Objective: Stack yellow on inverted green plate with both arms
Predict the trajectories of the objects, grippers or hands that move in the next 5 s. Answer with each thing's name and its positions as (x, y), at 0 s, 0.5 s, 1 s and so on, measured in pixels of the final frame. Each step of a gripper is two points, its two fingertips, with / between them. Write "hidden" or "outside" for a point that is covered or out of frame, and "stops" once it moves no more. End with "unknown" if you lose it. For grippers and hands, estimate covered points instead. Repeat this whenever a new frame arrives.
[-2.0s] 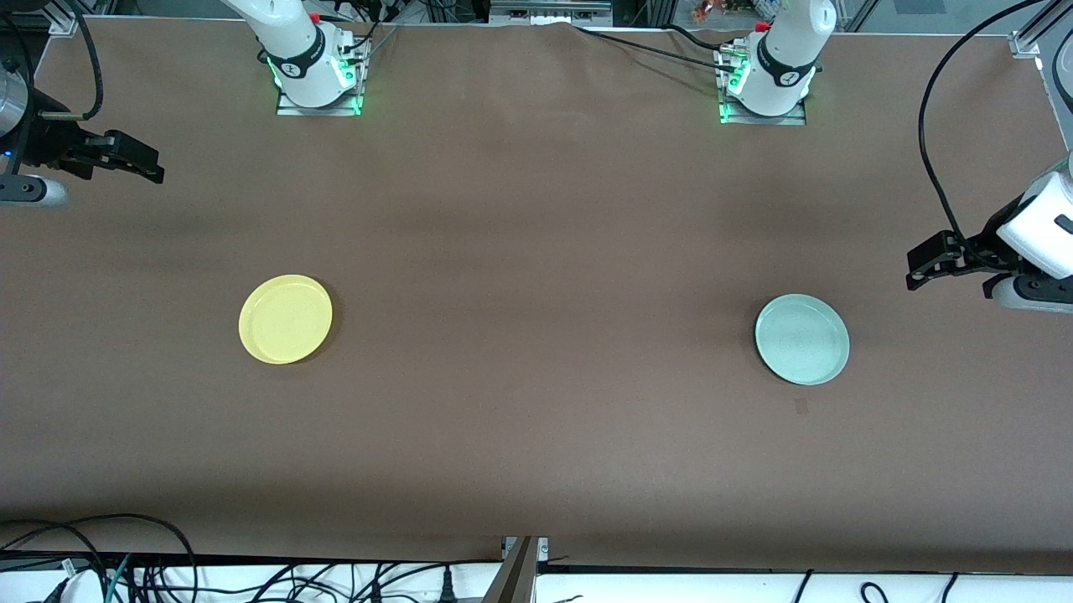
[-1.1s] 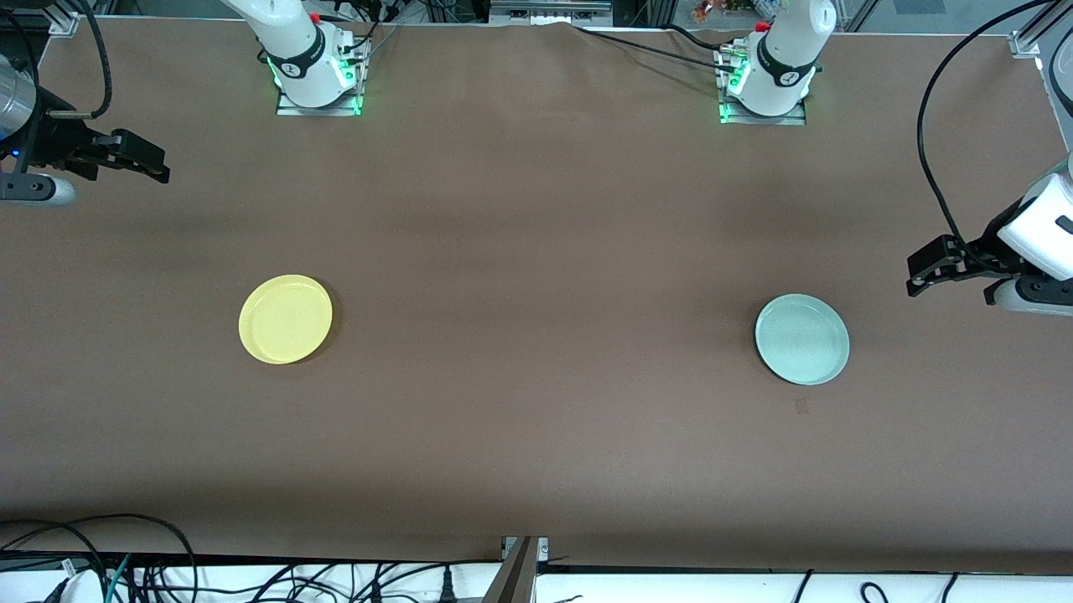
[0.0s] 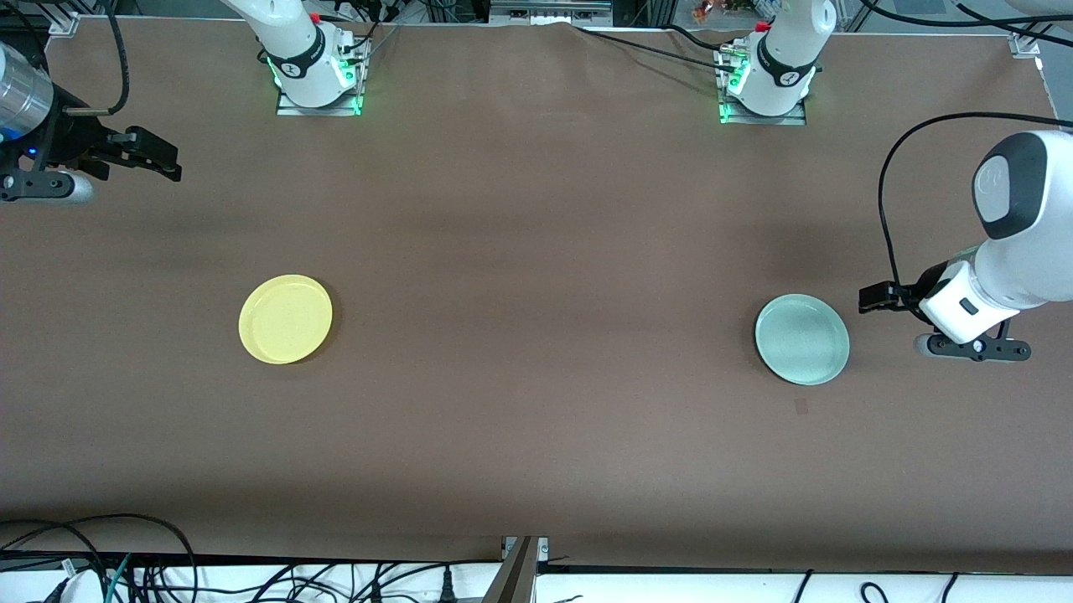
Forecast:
robot's left gripper: (862, 308)/(917, 312) (842, 311)/(890, 313) (840, 317)/(886, 317) (834, 325)/(871, 325) (835, 326)/(860, 326) (834, 328)/(855, 327) (835, 328)/(854, 328) (835, 329)/(852, 329) (837, 330)/(851, 330) stops

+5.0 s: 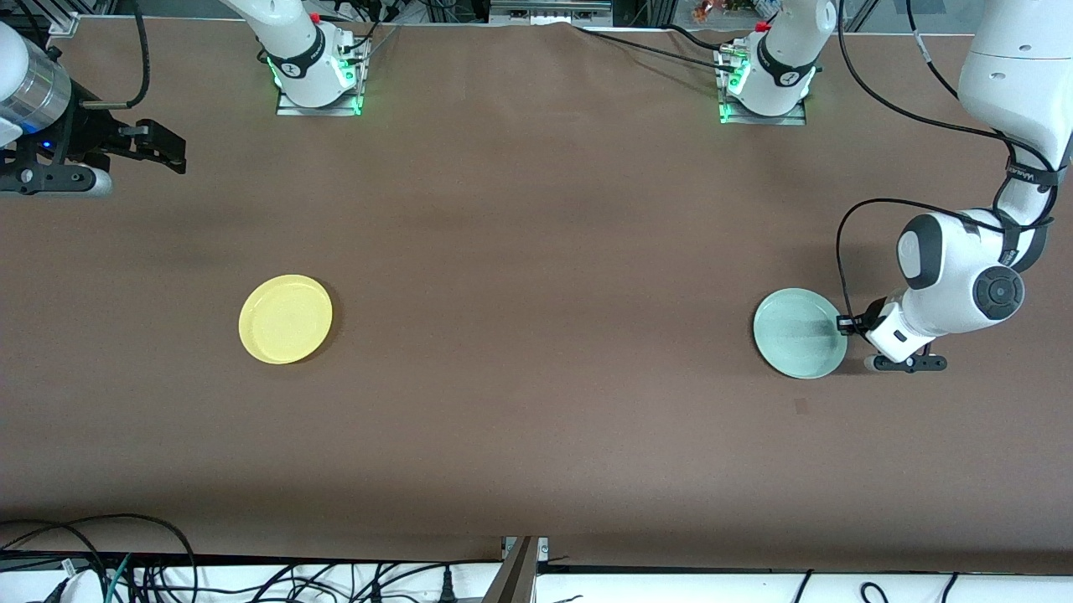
green plate: (800, 333) (801, 337) (777, 346) (715, 351) (651, 351) (620, 354) (587, 345) (567, 343) (561, 338) (554, 330) (540, 319)
robot's left gripper: (843, 330)/(844, 330) (852, 333)/(853, 333) (837, 349)/(838, 349) (764, 351)/(765, 351) (688, 338)/(689, 338) (644, 344)/(644, 344) (601, 330)/(602, 330) (575, 319)/(576, 318) (569, 316)/(570, 315) (555, 298)/(555, 297) (530, 287)/(547, 275)

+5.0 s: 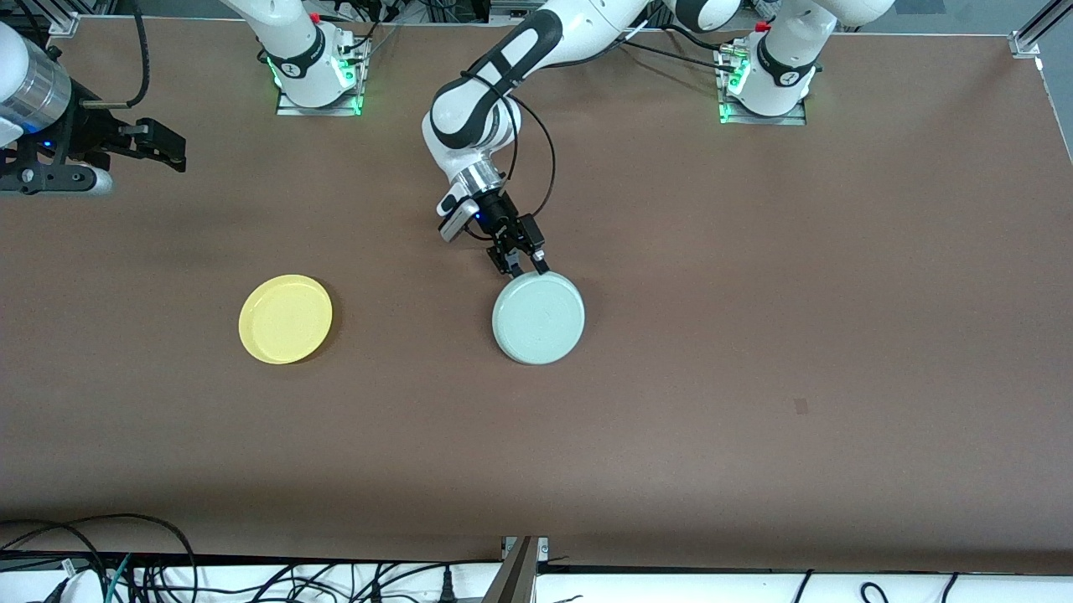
robot's left gripper: (526, 286)/(545, 273) (482, 282)/(517, 274) (459, 284)/(500, 281) (437, 288)/(481, 278) (441, 305)/(484, 284) (484, 305)/(531, 282) (552, 293)/(607, 274) (627, 286)/(687, 272) (735, 287)/(800, 283) (816, 284)/(883, 290) (874, 250)/(946, 258)
robot's right gripper: (111, 164)/(180, 165) (111, 164)/(180, 165) (111, 164)/(180, 165) (111, 163)/(180, 165) (110, 163)/(179, 165) (111, 163)/(180, 165) (115, 184)/(184, 186) (106, 231)/(165, 240) (139, 286)/(187, 295) (198, 316)/(234, 324) (230, 323)/(265, 328)

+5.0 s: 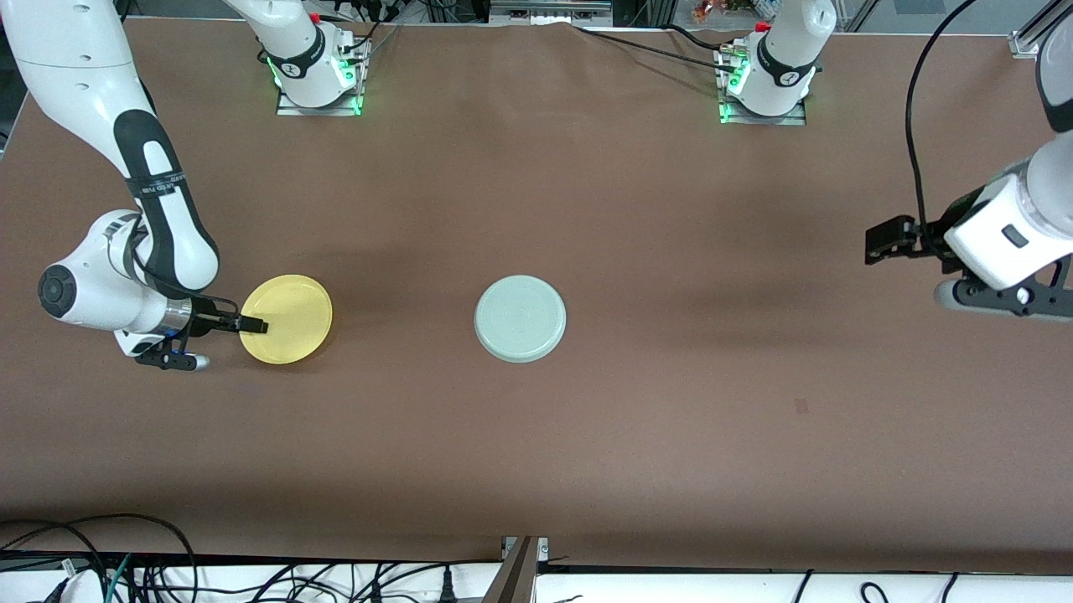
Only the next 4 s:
yellow plate: (285, 318) (288, 318) (314, 326) (400, 316) (494, 312) (510, 312) (512, 316) stops
robot's left gripper: (871, 254)/(943, 262) (894, 227)/(970, 232) (901, 226)/(969, 232) (908, 224)/(977, 230) (910, 226)/(980, 233) (914, 226)/(983, 232) (935, 223)/(1002, 225) (956, 227)/(1023, 225) (963, 231)/(1029, 226)
robot's right gripper: (229, 323)/(264, 328) (244, 324)/(254, 325) (268, 319)/(269, 319) (354, 306)/(355, 306) (451, 301)/(453, 301) (467, 302)/(468, 302) (468, 306)/(469, 306) (471, 306)/(495, 306) (374, 303)/(423, 301)

